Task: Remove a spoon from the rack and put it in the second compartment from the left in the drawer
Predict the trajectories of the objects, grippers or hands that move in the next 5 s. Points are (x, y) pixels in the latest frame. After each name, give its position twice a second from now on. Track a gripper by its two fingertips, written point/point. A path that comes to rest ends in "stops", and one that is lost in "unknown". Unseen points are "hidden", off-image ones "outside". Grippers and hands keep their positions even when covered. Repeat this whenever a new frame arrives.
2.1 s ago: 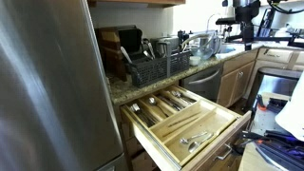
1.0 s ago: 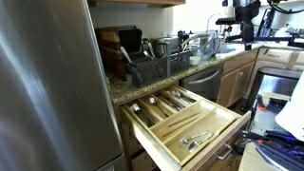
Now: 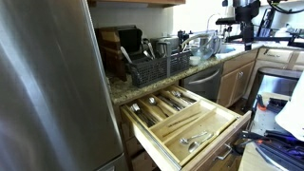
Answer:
gripper: (244, 41)/(247, 49) (244, 41)/(247, 49) (243, 42)/(246, 50) (240, 40)/(244, 49) (232, 35)/(235, 44) (224, 36)/(227, 44) (217, 36)/(219, 44) (210, 36)/(213, 44) (201, 35)/(203, 43) (192, 35)/(193, 43) (185, 36)/(186, 44)

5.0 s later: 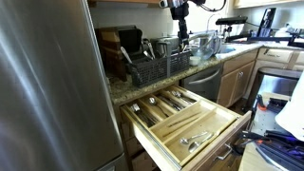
gripper: (185, 36)/(186, 44) (181, 39)/(183, 46) (177, 37)/(178, 45) (173, 39)/(174, 46) (173, 39)/(174, 46) (171, 40)/(172, 47) (163, 41)/(163, 48) (160, 43)/(158, 50) (161, 43)/(157, 51) (161, 45)/(157, 53) (161, 47)/(157, 54)

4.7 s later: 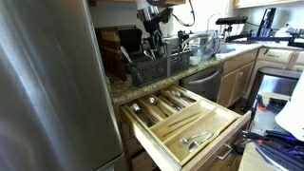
gripper: (161, 46)/(157, 54) (162, 46)/(158, 54) (161, 46)/(157, 54) (160, 48)/(156, 56) (160, 48)/(156, 56) (160, 49)/(157, 56) (160, 51)/(157, 56) (159, 52)/(159, 54) (160, 52)/(159, 52) stops

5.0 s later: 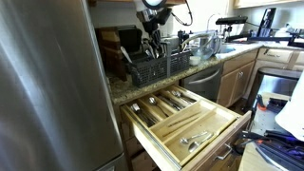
silver spoon: (155, 63) (156, 60) (156, 58) (157, 56) (158, 54) (159, 52) (160, 50) (160, 49) (161, 45) (163, 42) (163, 41)
gripper: (159, 50)/(159, 51) (160, 47)/(159, 48) (160, 43)/(160, 44) (161, 41)/(161, 42) (162, 40)/(161, 41) (163, 36)/(163, 37) (163, 35)/(163, 36) (163, 35)/(163, 36) (165, 29)/(165, 29) (167, 26)/(166, 26) (167, 25)/(167, 26)

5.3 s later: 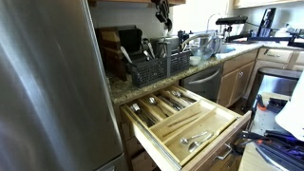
silver spoon: (164, 41) (165, 40) (166, 40) (166, 41) (166, 43) (166, 45) (167, 46) (167, 48) (168, 50) (168, 52) (168, 53)
gripper: (168, 25)/(168, 25) (169, 24)/(169, 24) (169, 24)/(169, 24) (169, 24)/(169, 25) (169, 25)/(169, 26) (169, 27)/(169, 27) (169, 28)/(169, 29) (169, 29)/(169, 30) (169, 33)/(169, 33) (168, 34)/(169, 35) (168, 36)/(168, 36)

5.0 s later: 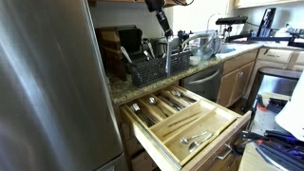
silver spoon: (168, 53) (169, 54) (169, 56) (168, 58) (167, 59) (166, 60) (165, 62) (165, 64) (165, 67) stops
gripper: (168, 36)/(168, 36) (168, 37)/(168, 37) (168, 39)/(168, 40) (166, 42)/(167, 42) (165, 44)/(165, 44) (163, 46)/(164, 46) (163, 47)/(164, 47) (163, 49)/(163, 50) (162, 52)/(163, 52) (162, 53)/(162, 53) (161, 54)/(162, 54)

